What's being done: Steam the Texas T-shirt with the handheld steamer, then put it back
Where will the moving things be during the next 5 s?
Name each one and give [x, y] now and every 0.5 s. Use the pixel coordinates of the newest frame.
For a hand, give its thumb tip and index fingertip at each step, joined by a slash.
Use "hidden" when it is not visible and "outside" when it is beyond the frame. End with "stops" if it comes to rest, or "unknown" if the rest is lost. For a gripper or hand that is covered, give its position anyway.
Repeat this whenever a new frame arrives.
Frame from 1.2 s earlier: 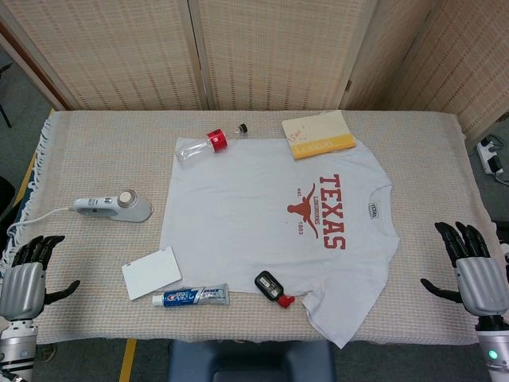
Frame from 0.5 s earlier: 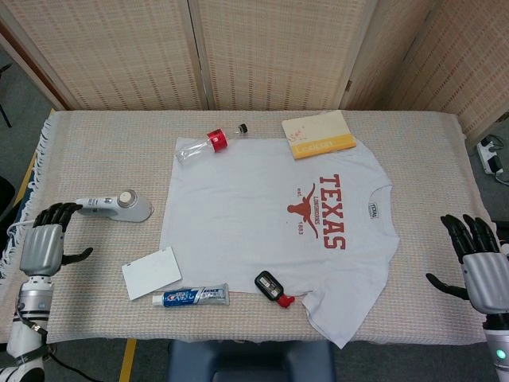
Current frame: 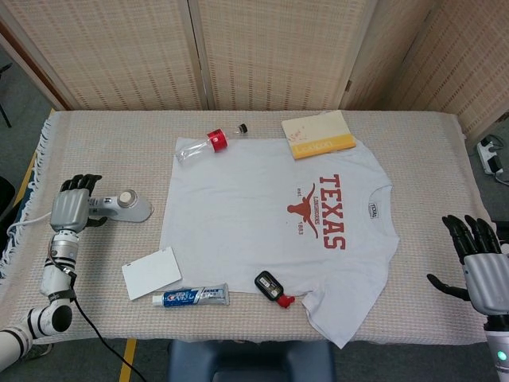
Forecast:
white handheld steamer: [116, 207] [116, 207] [117, 208] [121, 206] [124, 198] [163, 212] [212, 232] [195, 218] [181, 208] [200, 217] [213, 222]
left robot hand: [106, 218]/[101, 177] [103, 211]/[99, 178] [107, 212]/[105, 192] [114, 212]/[111, 196] [119, 206]/[115, 189] [155, 216]/[156, 199] [200, 230]/[207, 215] [184, 218]/[189, 202] [170, 211]/[174, 194] [189, 219]/[194, 203] [203, 222]/[208, 207]
right robot hand: [428, 275]/[443, 217] [427, 275]/[442, 217] [419, 278]/[430, 220] [402, 285]/[406, 230] [381, 278]/[367, 244] [369, 280]/[349, 253] [360, 285]/[337, 261] [360, 284]/[338, 260] [361, 284]/[339, 260] [363, 283]/[342, 259] [365, 282]/[344, 259]

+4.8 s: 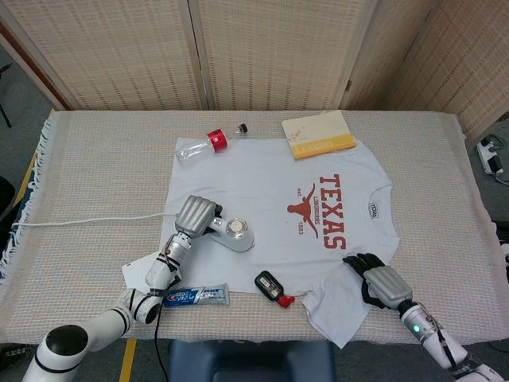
white handheld steamer: [224, 230] [201, 212] [192, 204] [199, 211] [204, 224] [206, 244] [181, 220] [141, 204] [112, 207] stops
left robot hand: [214, 230]/[220, 215] [191, 213]/[195, 198] [181, 207]/[183, 191] [188, 214]/[192, 198] [194, 225]/[198, 210] [194, 242]/[202, 228] [170, 221]/[175, 205] [130, 209]/[131, 191] [105, 214]/[101, 196] [104, 217]/[98, 182] [94, 222]/[79, 177]
right robot hand: [365, 283]/[344, 259] [365, 282]/[344, 258] [366, 282]/[344, 258] [368, 281]/[346, 257] [367, 282]/[346, 258] [367, 282]/[346, 259] [371, 279]/[350, 254] [374, 277]/[352, 250] [374, 276]/[352, 249] [378, 271]/[357, 243] [387, 266]/[366, 237]

